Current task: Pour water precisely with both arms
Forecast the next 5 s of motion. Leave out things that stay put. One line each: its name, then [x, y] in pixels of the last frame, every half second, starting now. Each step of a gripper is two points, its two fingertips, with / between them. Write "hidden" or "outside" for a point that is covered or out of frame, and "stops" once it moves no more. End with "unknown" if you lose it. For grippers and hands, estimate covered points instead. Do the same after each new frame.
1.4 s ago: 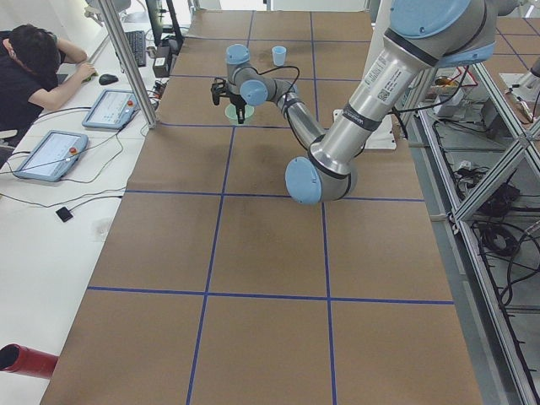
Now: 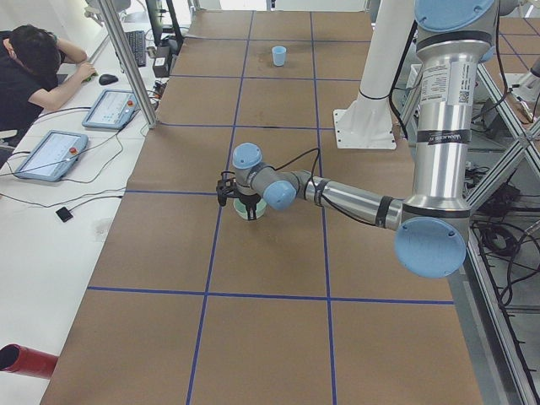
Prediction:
robot's left gripper: [252, 217]/[252, 216] [250, 218]/[250, 218] [253, 218]/[253, 217] [252, 220]/[251, 203] [237, 226]/[240, 204] [223, 266]/[231, 240] [228, 301]/[235, 270] [230, 296]/[235, 265] stops

